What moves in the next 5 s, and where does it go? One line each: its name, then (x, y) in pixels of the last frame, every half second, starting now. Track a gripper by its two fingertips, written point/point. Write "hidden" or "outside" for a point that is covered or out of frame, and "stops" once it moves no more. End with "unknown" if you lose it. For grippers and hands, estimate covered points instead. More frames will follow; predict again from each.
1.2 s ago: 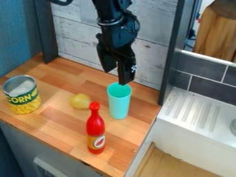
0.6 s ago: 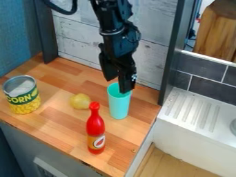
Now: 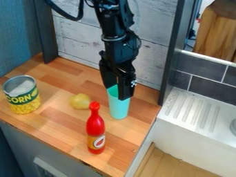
mint green plastic cup: (119, 101) (119, 100) (120, 100) (120, 99) (118, 98) (114, 98) (99, 92) (56, 83) (46, 101) (44, 113) (43, 114)
black robot gripper: (111, 86)/(123, 99) (114, 88)/(126, 100) (122, 92)/(134, 105) (122, 95)/(132, 106) (118, 96)/(123, 105) (117, 97)/(119, 101) (103, 92)/(105, 96) (62, 84)/(66, 87) (53, 100)/(56, 103) (51, 112)/(53, 115) (45, 112)/(52, 116)

